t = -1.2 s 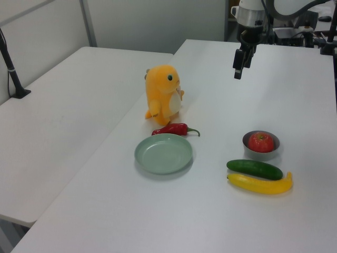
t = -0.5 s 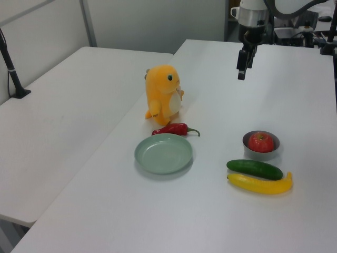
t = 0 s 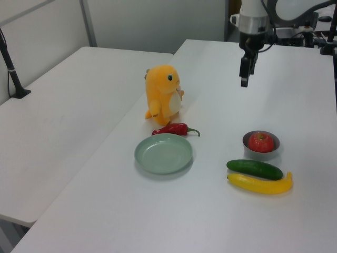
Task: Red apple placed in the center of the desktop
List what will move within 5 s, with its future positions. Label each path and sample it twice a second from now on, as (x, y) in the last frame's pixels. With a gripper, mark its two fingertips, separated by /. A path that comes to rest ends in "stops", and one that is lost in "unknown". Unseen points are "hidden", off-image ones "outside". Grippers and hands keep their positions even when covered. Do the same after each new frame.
red apple: (261, 144) (261, 144) (261, 144) (261, 144) (260, 144) (254, 133) (242, 103) (231, 108) (227, 111) (223, 114) (222, 115)
gripper: (250, 75)/(244, 87) (258, 100)/(256, 114) (261, 120)/(262, 136) (256, 131)/(257, 147) (256, 136)/(257, 148) (250, 123)/(250, 134) (240, 94)/(237, 103) (231, 100)/(227, 108) (228, 104)/(223, 112) (228, 102)/(222, 111) (229, 99)/(222, 111)

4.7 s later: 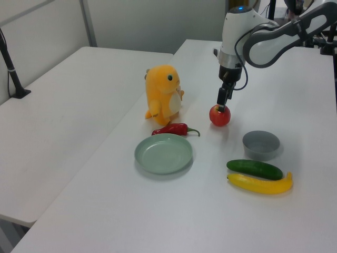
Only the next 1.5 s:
gripper: (229, 99)/(222, 111) (229, 98)/(222, 110) (245, 64)/(237, 76) (241, 59)/(230, 68)

